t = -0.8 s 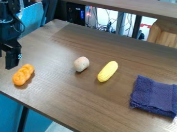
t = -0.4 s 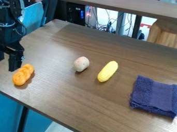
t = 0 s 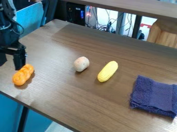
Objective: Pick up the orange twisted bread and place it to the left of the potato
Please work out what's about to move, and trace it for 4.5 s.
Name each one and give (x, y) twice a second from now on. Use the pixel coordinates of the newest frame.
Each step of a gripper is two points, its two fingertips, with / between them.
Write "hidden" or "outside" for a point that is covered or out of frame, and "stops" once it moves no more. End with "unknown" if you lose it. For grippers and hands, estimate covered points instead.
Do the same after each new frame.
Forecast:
orange twisted bread: (23, 75) (23, 75) (23, 75) (30, 70) (38, 59) (47, 47) (54, 54) (56, 58) stops
black robot gripper: (2, 65)/(19, 69) (10, 72)/(27, 75) (13, 79)/(30, 81) (20, 74)/(36, 78) (30, 62)/(44, 67) (39, 50)/(52, 55) (46, 56)/(58, 61) (48, 60)/(60, 65) outside outside

